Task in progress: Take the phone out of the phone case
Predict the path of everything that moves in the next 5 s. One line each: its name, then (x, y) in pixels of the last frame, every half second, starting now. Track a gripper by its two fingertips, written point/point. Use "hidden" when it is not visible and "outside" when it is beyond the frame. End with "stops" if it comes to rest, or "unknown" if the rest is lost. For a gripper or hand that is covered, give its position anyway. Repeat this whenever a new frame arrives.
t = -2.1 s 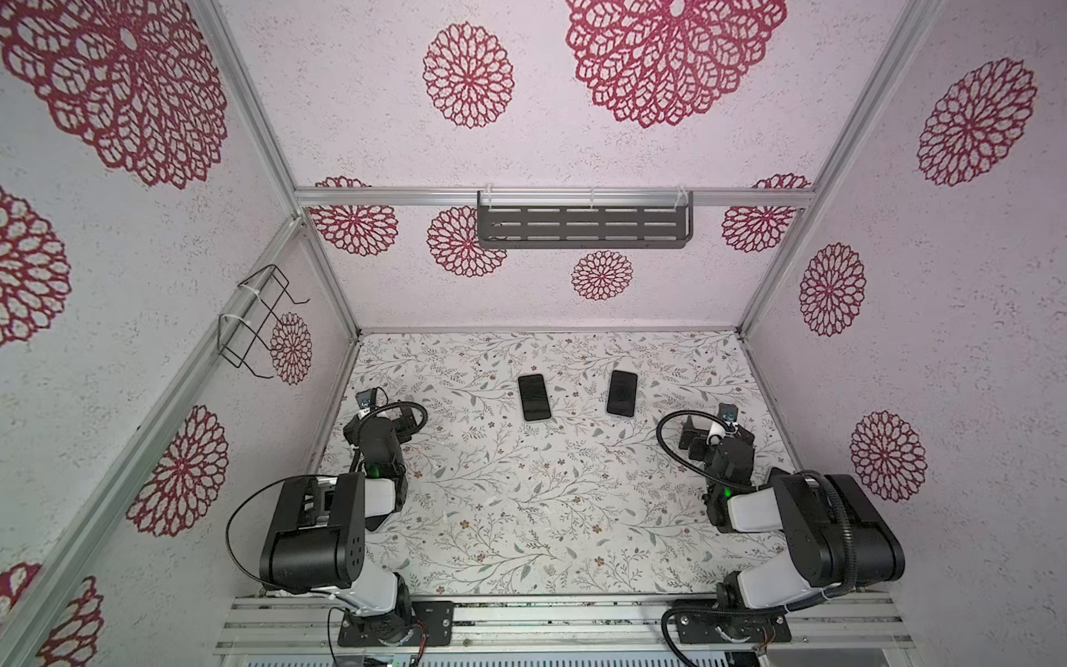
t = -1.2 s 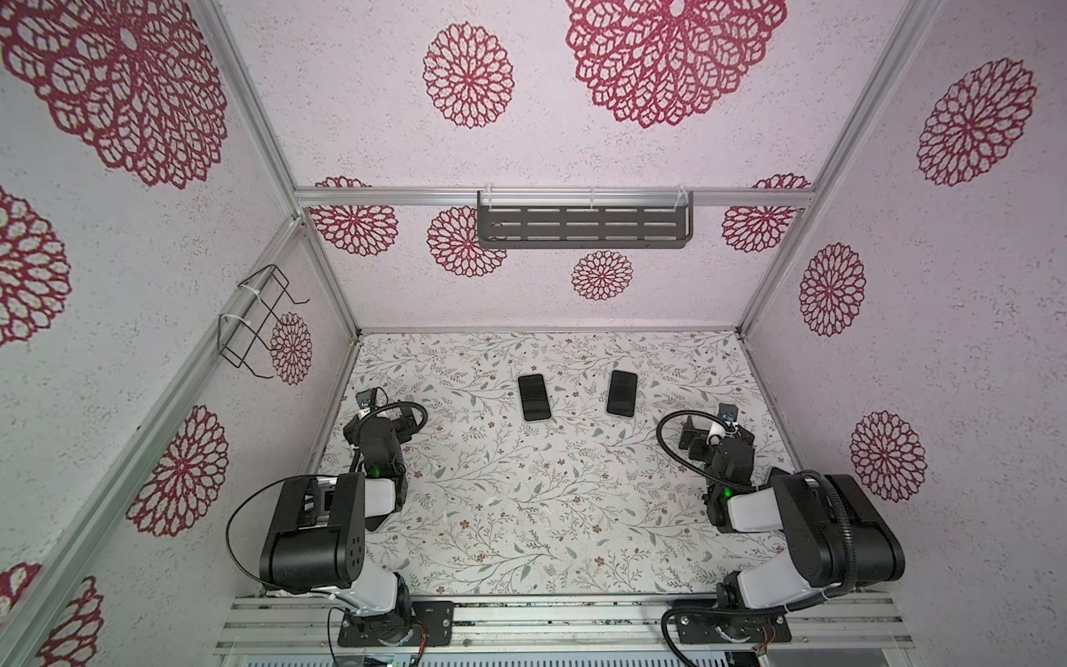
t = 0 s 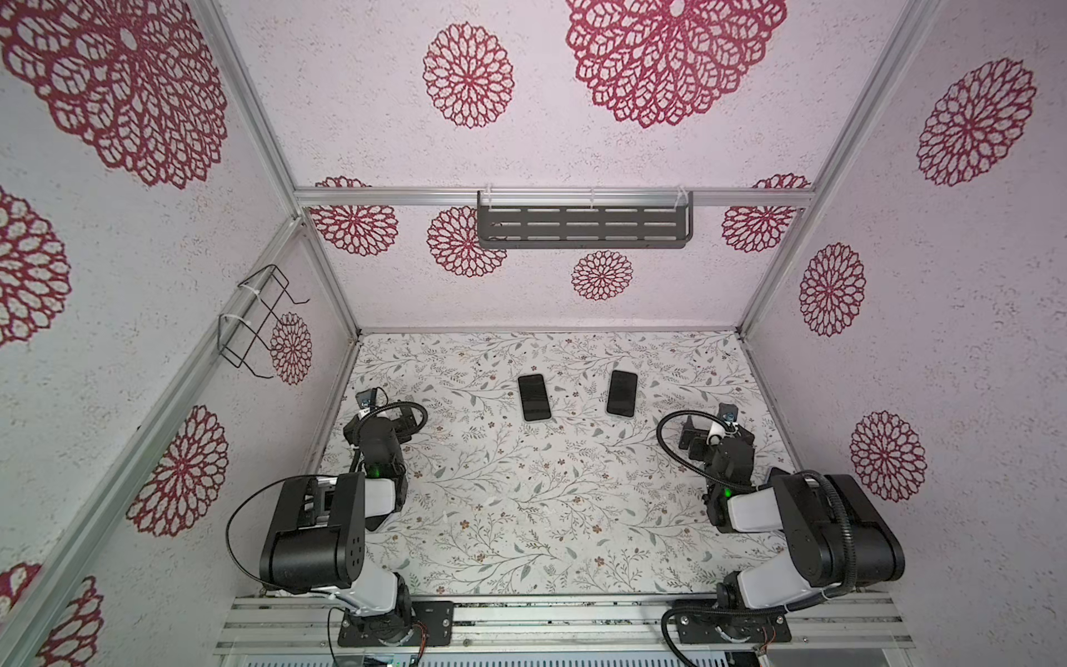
black phone: (779, 500) (779, 500) (779, 500) (779, 500) (779, 500) (779, 500) (778, 500) (773, 497) (767, 493) (751, 484) (715, 468)
light blue phone case: (779, 502) (779, 502) (779, 502) (779, 502) (779, 502) (779, 502) (778, 501) (773, 498) (767, 495) (751, 486) (715, 470)
robot's left gripper: (358, 418)/(399, 404) (378, 404)/(422, 396) (430, 368)/(472, 356) (484, 405)/(523, 397) (484, 406)/(523, 397) (484, 407)/(523, 398) (484, 406)/(523, 397) stops
robot's right gripper: (690, 418)/(734, 424) (688, 400)/(734, 407) (721, 404)/(769, 423) (775, 473)/(816, 511) (765, 487)/(798, 528) (772, 490)/(802, 532) (763, 491)/(794, 532) (753, 490)/(788, 526) (753, 491)/(785, 522) (736, 483)/(767, 507) (699, 470)/(731, 486)

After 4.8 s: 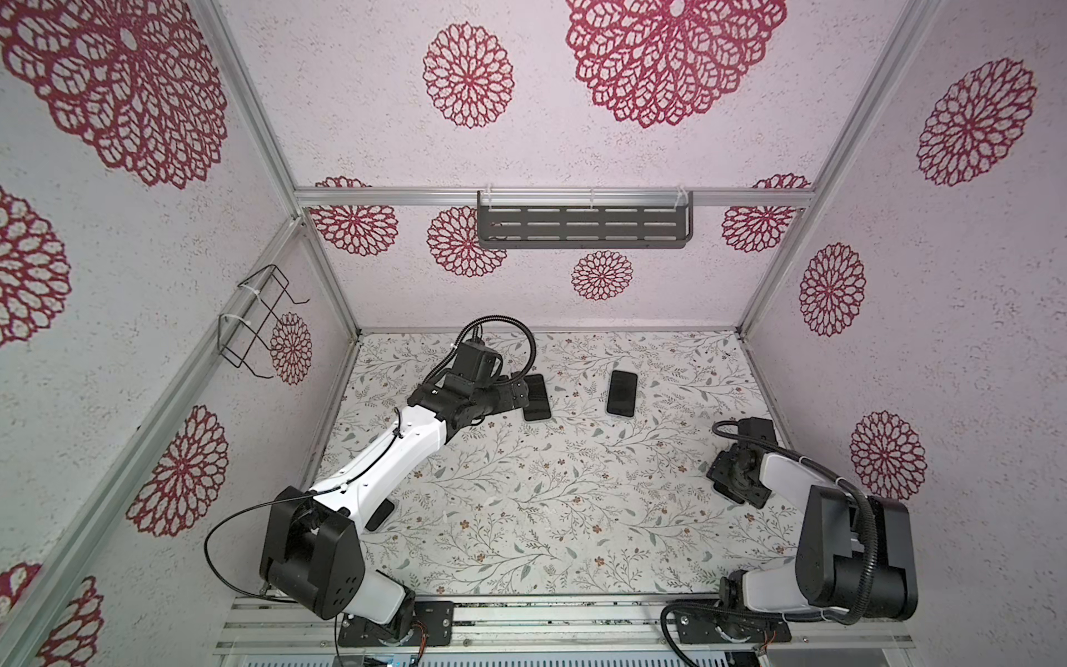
black phone: (730, 474) (692, 460) (655, 448) (626, 438) (614, 440) (606, 442) (582, 407) (555, 328) (568, 325) (575, 330) (578, 330)
light blue phone case: (730, 475) (692, 462) (655, 450) (626, 440) (614, 442) (606, 444) (582, 409) (555, 330) (568, 327) (575, 332) (578, 332)
robot's left gripper: (488, 400)/(527, 389) (494, 406)/(531, 394) (536, 418)/(567, 403) (575, 429)/(599, 410) (593, 431)/(611, 416) (603, 431)/(607, 428) (571, 385)/(575, 383) (537, 312)/(539, 309) (547, 313)/(548, 309) (553, 317)/(554, 314) (556, 318)/(557, 315)
robot's right gripper: (715, 475)/(746, 494) (676, 468)/(708, 481) (643, 459)/(672, 465) (615, 451)/(641, 453) (603, 459)/(627, 458) (603, 462)/(627, 460) (610, 425)/(637, 426) (631, 390)/(638, 397) (613, 372)/(612, 376) (612, 360)/(608, 363) (606, 359)/(603, 361)

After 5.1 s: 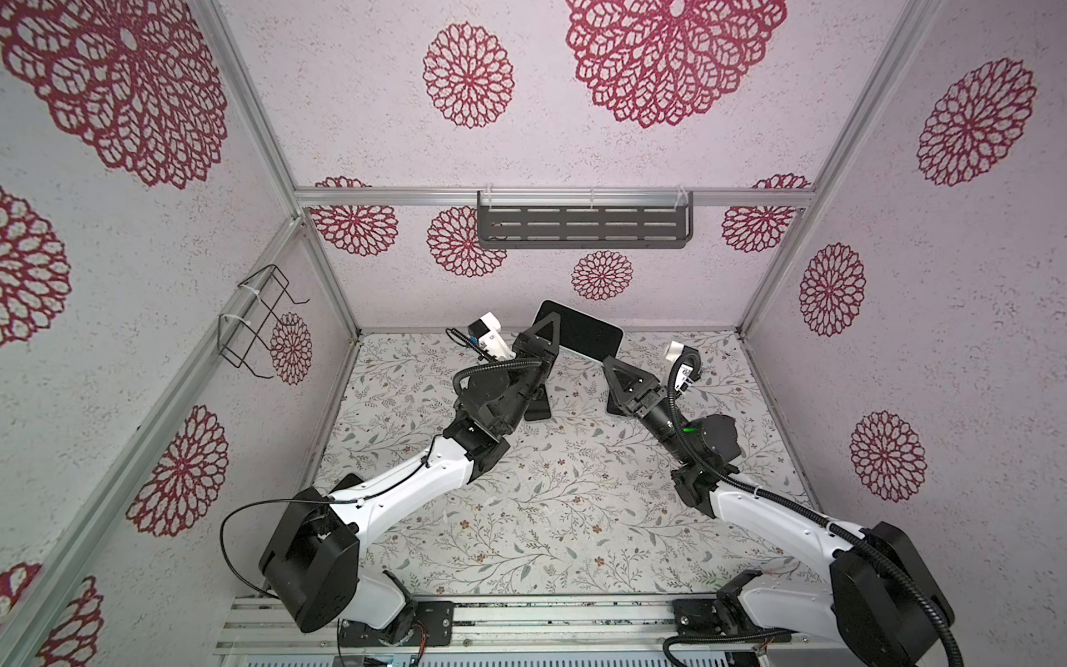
black phone: (579, 330) (579, 330) (586, 336) (589, 340) (567, 335) (560, 345) (555, 356) (552, 363) (553, 360) stops
light blue phone case: (579, 332) (579, 332) (586, 337) (589, 341) (567, 337) (560, 346) (555, 357) stops
robot's right gripper: (606, 359)/(603, 361) (605, 359)/(603, 360) (603, 367)/(602, 367) (601, 380)/(603, 378) (612, 404)/(633, 388) (603, 406)/(618, 381) (580, 418)/(587, 396) (573, 411)/(576, 396) (571, 406)/(573, 396) stops

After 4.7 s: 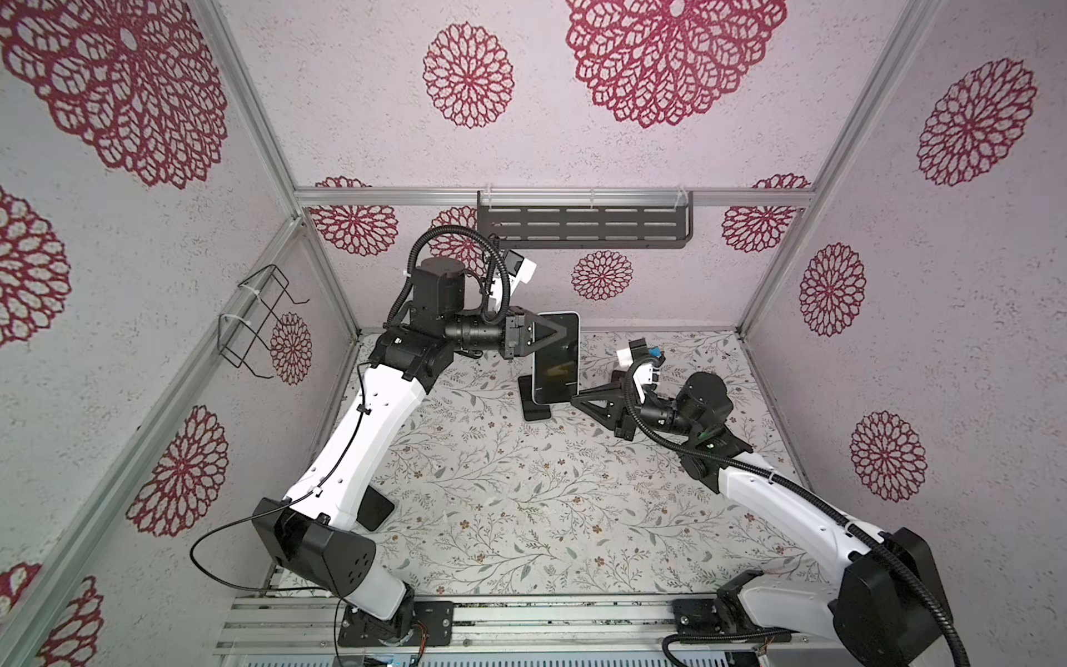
black phone: (555, 357) (558, 354) (565, 353) (572, 352) (578, 350) (574, 340) stops
light blue phone case: (555, 359) (558, 356) (565, 355) (572, 354) (578, 351) (574, 342) stops
robot's left gripper: (563, 330)/(565, 331) (566, 328)/(568, 329) (571, 316)/(572, 317) (591, 325)/(592, 325) (583, 319)/(584, 319) (572, 314)/(574, 312) stops
robot's right gripper: (571, 401)/(572, 398) (572, 401)/(572, 397) (573, 387)/(575, 382) (585, 391)/(586, 388) (600, 404)/(616, 373) (595, 399)/(601, 379) (591, 397)/(595, 381) stops

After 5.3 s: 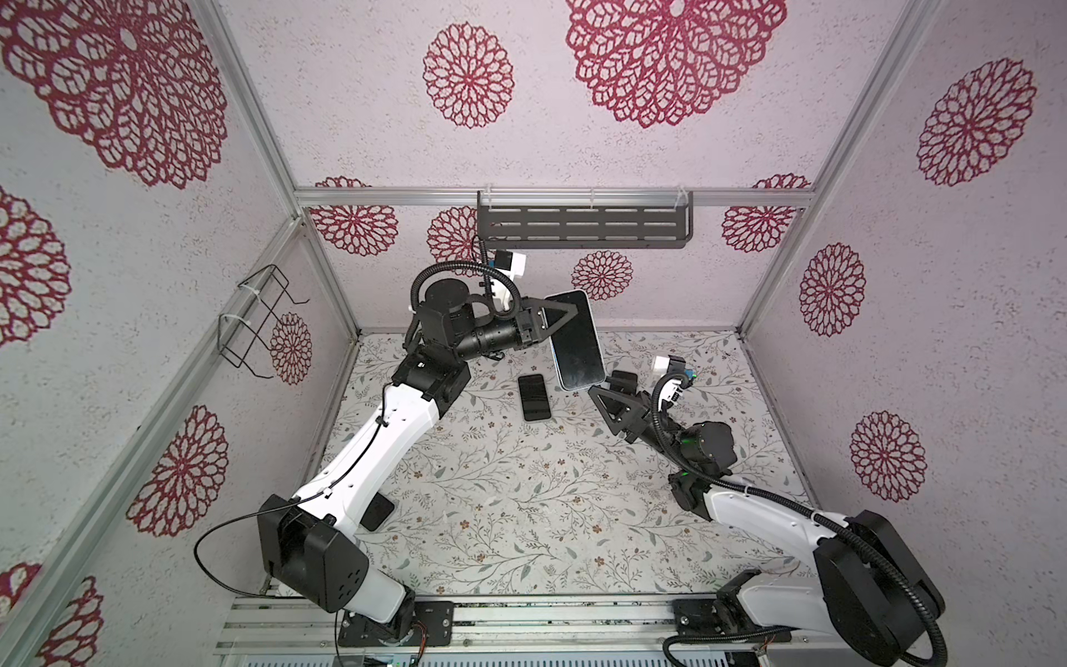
black phone: (575, 340) (574, 337) (580, 337) (582, 362) (582, 392) (588, 436) (595, 463) (600, 471) (600, 472) (600, 472) hidden
light blue phone case: (575, 342) (574, 339) (580, 339) (582, 364) (582, 394) (588, 439) (596, 467) (602, 475) stops
robot's left gripper: (574, 312)/(575, 310) (573, 310)/(575, 309) (579, 310)/(581, 309) (582, 335)/(584, 333) (582, 368)/(584, 367) (585, 432)/(600, 422) (579, 436)/(599, 423) (571, 439)/(605, 440) (583, 471)/(616, 497) (591, 474)/(613, 496) (605, 488)/(608, 492)
robot's right gripper: (591, 389)/(592, 376) (592, 386)/(592, 375) (592, 381)/(592, 372) (597, 377)/(597, 372) (599, 410)/(599, 410) (603, 460)/(604, 461) (611, 472)/(611, 473) (615, 481)/(616, 482) stops

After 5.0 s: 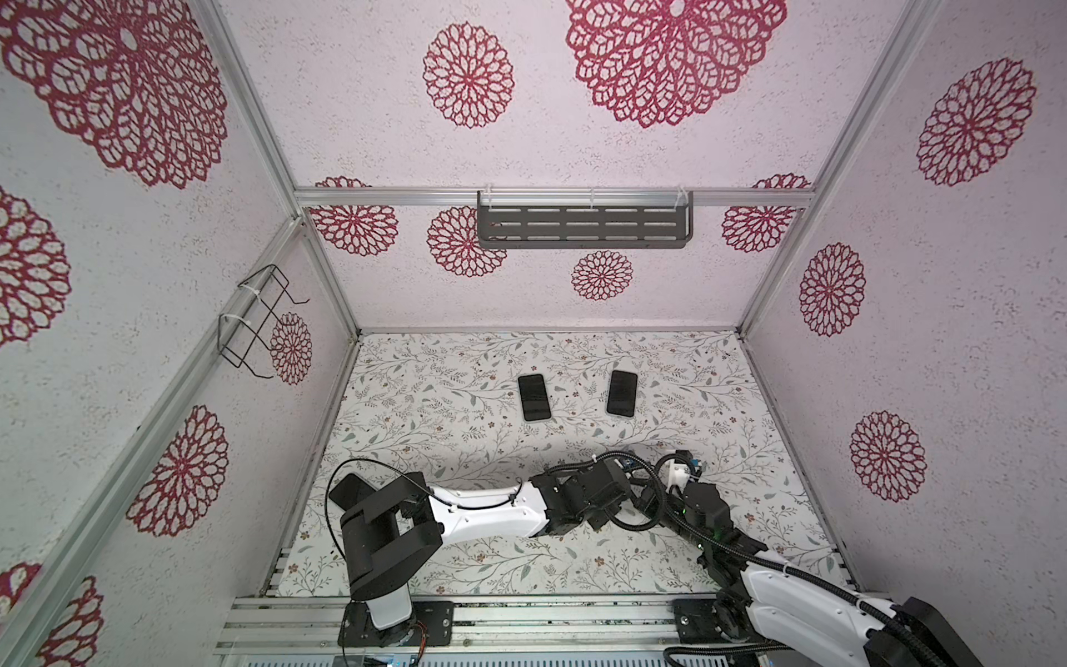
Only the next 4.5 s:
light blue phone case: (603, 475) (603, 475) (603, 477) (600, 477) (593, 478) (588, 480) (585, 484) (572, 484) (550, 485) (568, 480)
robot's left gripper: (605, 488)/(608, 492) (600, 479)/(603, 483) (568, 476)/(571, 479) (532, 490)/(535, 493) (533, 496)/(535, 500) (541, 506)/(545, 511) (537, 506)/(558, 533) (475, 479)/(520, 493) (435, 468)/(485, 466) (440, 463)/(489, 462)
robot's right gripper: (621, 481)/(622, 482) (622, 480)/(623, 481) (623, 491)/(624, 492) (620, 495)/(621, 496) (608, 492)/(609, 493) (604, 494)/(605, 495) (602, 498)/(603, 499) (587, 499)/(589, 499) (566, 498)/(567, 499) (591, 490)/(593, 490)

